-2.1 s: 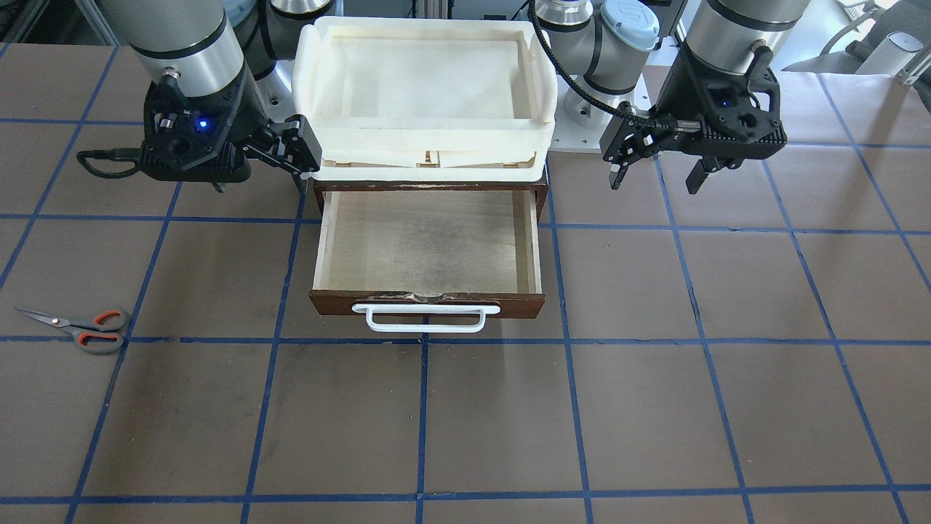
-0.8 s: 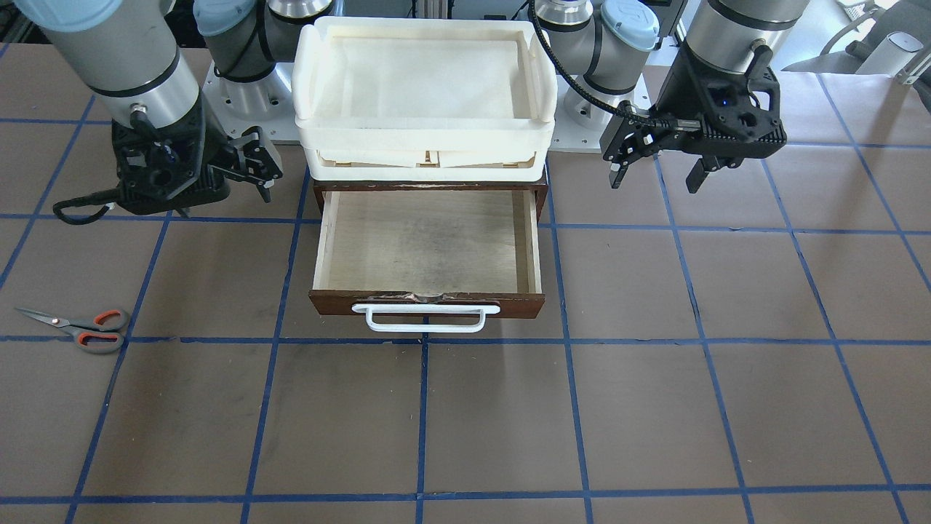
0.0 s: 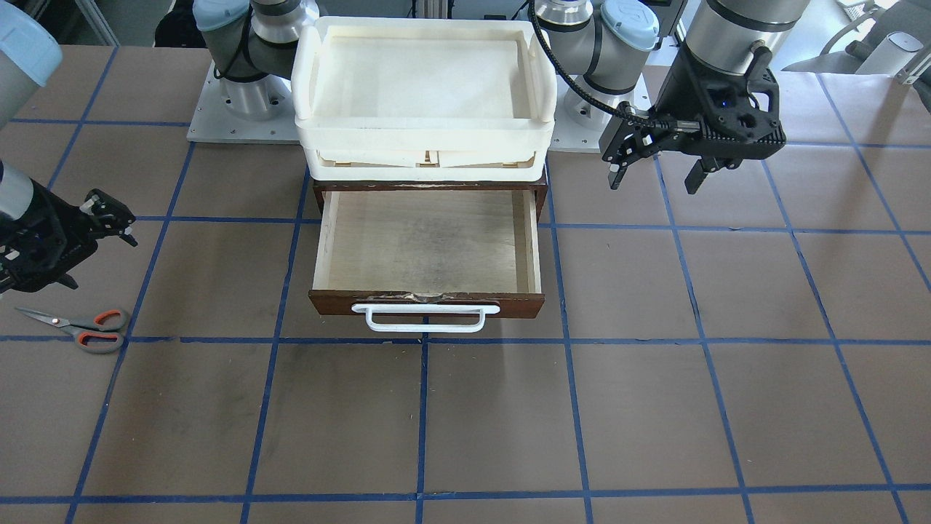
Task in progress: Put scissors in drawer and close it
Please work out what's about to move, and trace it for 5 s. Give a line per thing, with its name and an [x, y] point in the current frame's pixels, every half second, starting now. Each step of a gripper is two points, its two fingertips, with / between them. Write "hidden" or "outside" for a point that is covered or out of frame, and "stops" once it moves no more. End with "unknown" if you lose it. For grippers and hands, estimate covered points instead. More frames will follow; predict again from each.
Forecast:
orange-handled scissors: [80, 327] [80, 327] [80, 327] [80, 327] [80, 327] [79, 327] [76, 327] [74, 326] [74, 305] [77, 271] [95, 241]
robot's right gripper: [135, 245]/[78, 282] [70, 278]/[30, 327] [62, 311]/[31, 360] [78, 314]/[52, 361] [81, 314]/[59, 356] [83, 315]/[64, 352] [78, 321]/[67, 343] [74, 324]/[66, 340] [36, 308]/[25, 325] outside [86, 231]/[72, 252]

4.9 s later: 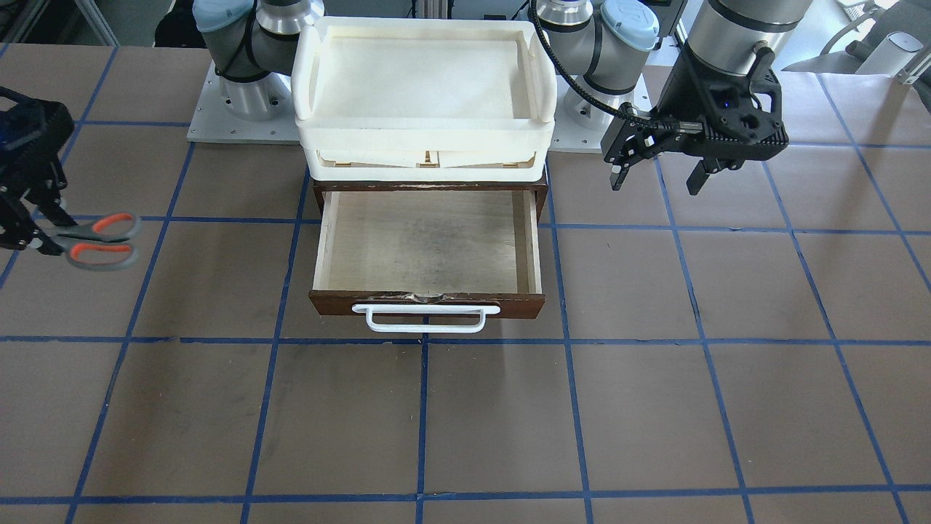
orange-handled scissors: [79, 240] [210, 249] [340, 258] [438, 265] [439, 265] [439, 265] [439, 269] stops
robot's left gripper: [687, 190]/[617, 186] [688, 190]/[617, 187] [689, 189]/[619, 186] [690, 189]/[620, 186] [690, 189]/[620, 186] [689, 190]/[619, 187] [691, 188]/[621, 186] [693, 188]/[622, 186] [693, 198]/[624, 196] [683, 220]/[612, 220] [633, 268]/[562, 268]
robot's right gripper: [65, 231]/[51, 252] [247, 227]/[238, 247] [388, 252]/[385, 272] [438, 261]/[437, 279] [437, 260]/[436, 278] [436, 258]/[435, 277] [430, 240]/[426, 287] [386, 226]/[362, 278] [284, 213]/[220, 256] [246, 187]/[161, 203] [255, 178]/[171, 181]

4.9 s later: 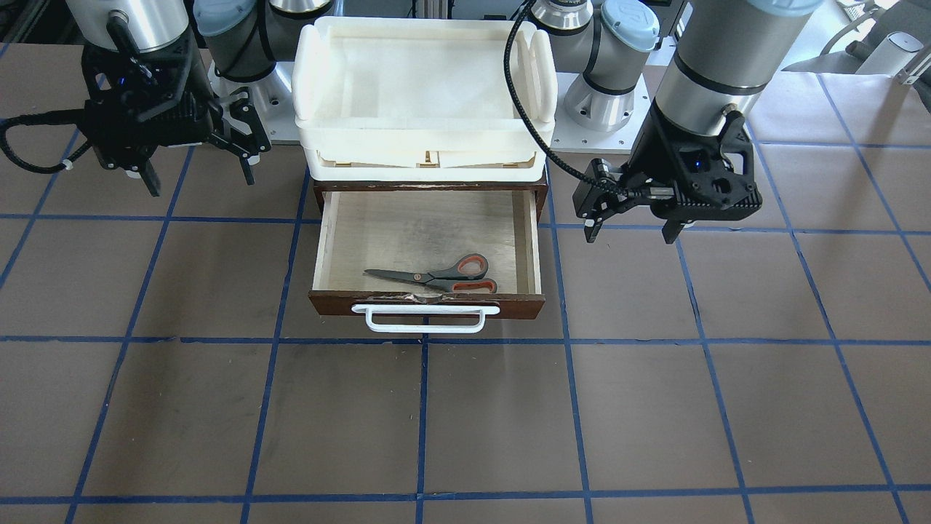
robot's left gripper: [640, 261]/[569, 261] [581, 311]/[511, 309] [544, 336]/[478, 336] [510, 351]/[448, 353] [501, 361]/[442, 367] [503, 351]/[444, 359] [506, 342]/[448, 351] [505, 329]/[447, 340] [508, 317]/[450, 328] [511, 310]/[453, 322] [505, 321]/[448, 337]

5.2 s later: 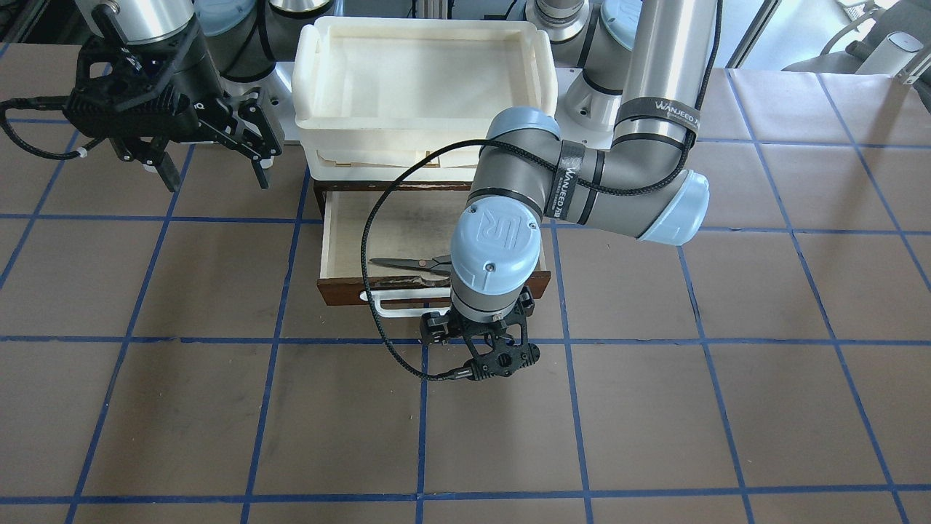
orange-handled scissors: [439, 265] [439, 264] [439, 256] [439, 249] [439, 241] hidden hidden hidden hidden hidden hidden
wooden drawer with white handle: [432, 245] [432, 243] [432, 237] [432, 231] [432, 225] [431, 217] [431, 210] [431, 206] [431, 202] stops
robot's left gripper: [502, 320]/[447, 336] [500, 308]/[444, 325] [501, 295]/[446, 312] [499, 287]/[445, 303] [500, 279]/[445, 295] [499, 262]/[444, 277] [494, 250]/[439, 265] [496, 237]/[442, 252] [495, 226]/[441, 241] stops

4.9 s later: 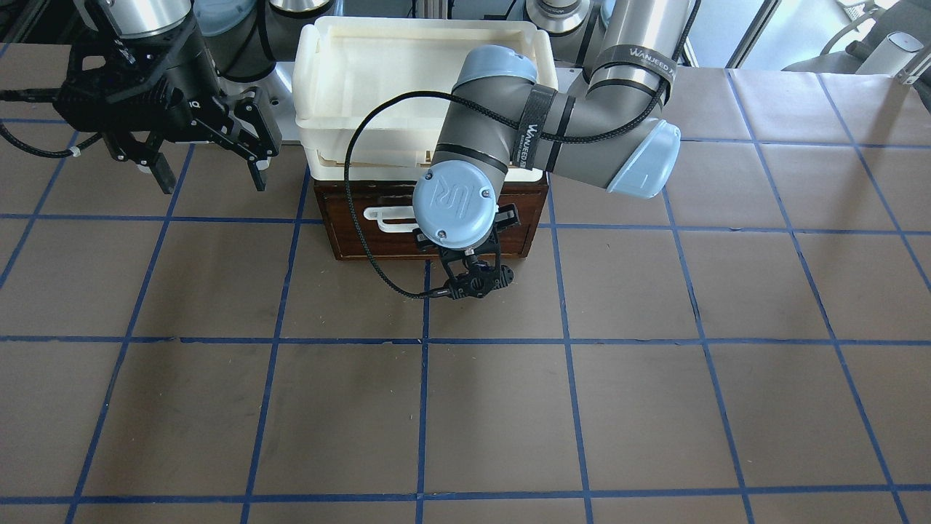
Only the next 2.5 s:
robot's left gripper: [497, 223]/[443, 238] [516, 246]/[459, 261] [583, 271]/[515, 277] [681, 260]/[606, 261] [704, 239]/[628, 233] [710, 210]/[636, 206]

